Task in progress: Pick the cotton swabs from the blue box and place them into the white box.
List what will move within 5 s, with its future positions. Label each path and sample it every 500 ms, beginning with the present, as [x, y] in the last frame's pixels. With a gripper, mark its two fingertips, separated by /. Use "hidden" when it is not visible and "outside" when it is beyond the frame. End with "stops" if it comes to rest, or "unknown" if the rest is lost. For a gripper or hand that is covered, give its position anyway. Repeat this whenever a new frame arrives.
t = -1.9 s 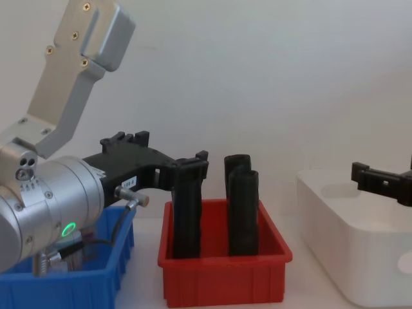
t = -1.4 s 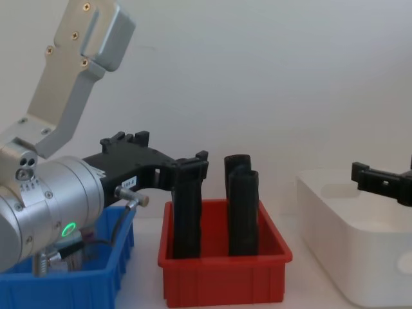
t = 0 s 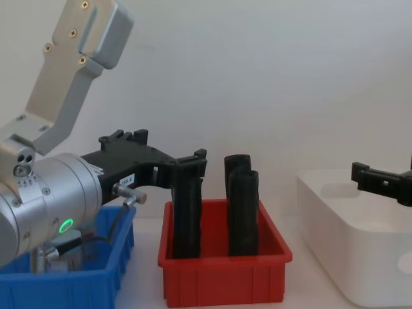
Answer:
cotton swab jar with light blue lid: [64, 256] [64, 256] [64, 256] [64, 256] [64, 256] [64, 256] [63, 255] [62, 255] [66, 229] [82, 190] [114, 170]
left gripper: [202, 162]/[142, 138] [176, 163]/[120, 143] [148, 170]/[94, 154] [118, 190]/[64, 178] [97, 214]/[45, 204] [92, 227]/[45, 218] [87, 235]/[47, 228] [83, 238]/[54, 233] [86, 207]/[59, 203] [104, 168]/[76, 163] [137, 147]/[110, 143]

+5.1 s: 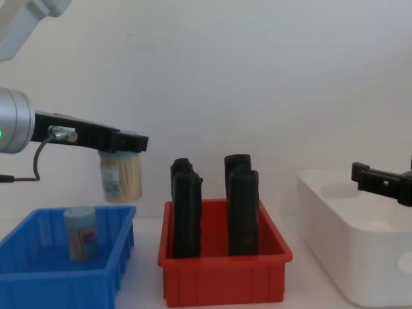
cotton swab jar with light blue lid: [120, 167] [169, 173] [181, 176] [194, 178] [200, 179] [200, 179] [200, 179] [197, 179] [193, 177] [211, 177] [241, 176]
left gripper: [144, 144]/[118, 140] [192, 145]/[172, 141] [206, 146]/[186, 142] [219, 147]/[201, 143] [226, 147]/[209, 143] [226, 147]/[209, 143] [226, 147]/[209, 143] [225, 147]/[208, 143] [230, 148]/[191, 135] [232, 149]/[186, 133] [232, 149]/[185, 133]
right gripper: [357, 173]/[411, 162] [357, 173]/[411, 162] [331, 177]/[384, 162] [305, 182]/[357, 162] [257, 193]/[306, 167] [217, 206]/[260, 177] [187, 210]/[232, 180] [175, 198]/[211, 179] [171, 192]/[199, 177] [189, 191]/[217, 177] [220, 190]/[248, 176]

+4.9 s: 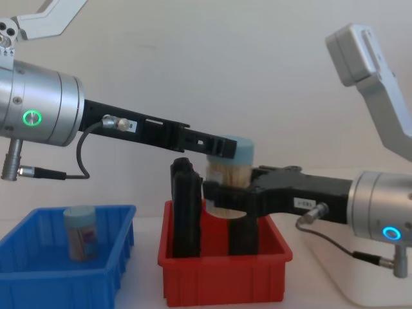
cotton swab jar with light blue lid: [229, 178] [287, 170] [348, 165] [368, 198] [387, 232] [398, 246] [408, 255] stops
left gripper: [232, 149]/[185, 133] [232, 149]/[185, 133] [232, 149]/[185, 133] [232, 149]/[185, 133] [232, 149]/[185, 133] [232, 149]/[185, 133] [232, 149]/[185, 133] [228, 155]/[180, 137] [224, 160]/[174, 141] [218, 165]/[166, 143] [209, 165]/[152, 142]
right gripper: [208, 191]/[236, 177] [266, 183]/[296, 171] [326, 176]/[357, 165] [349, 185]/[382, 177] [371, 194]/[407, 188] [375, 187]/[411, 180] [374, 175]/[411, 167] [373, 173]/[411, 165] [371, 171]/[411, 163] [368, 171]/[411, 162] [361, 173]/[411, 163]

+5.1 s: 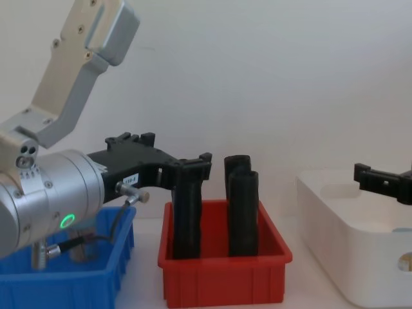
black roll of garbage bags: [243, 224] [243, 224] [243, 224] [243, 224] [243, 224] [243, 224] [243, 224] [243, 224] [242, 218] [241, 205] [245, 177]
right gripper: [359, 173]/[411, 163] [357, 173]/[411, 162] [354, 173]/[411, 162] [336, 180]/[390, 167] [304, 190]/[351, 175] [269, 200]/[310, 184] [240, 208]/[279, 192] [224, 209]/[256, 196] [221, 201]/[247, 191] [225, 184]/[248, 177] [233, 155]/[254, 150]

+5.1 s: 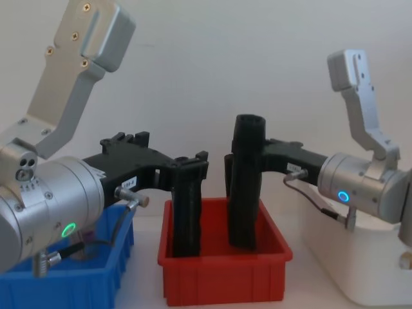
black roll of garbage bags: [246, 170] [267, 139] [303, 124] [336, 148] [369, 171] [396, 190] [395, 191] [394, 193] [384, 200] [368, 212] [364, 214]
right gripper: [235, 148]/[256, 142] [256, 115]/[279, 110] [291, 98]/[316, 93] [322, 121]/[348, 116] [353, 144]/[380, 139] [377, 162]/[405, 156] [372, 156]/[408, 150] [367, 150]/[411, 144] [362, 130]/[411, 124] [356, 100]/[411, 96] [355, 83]/[411, 80]

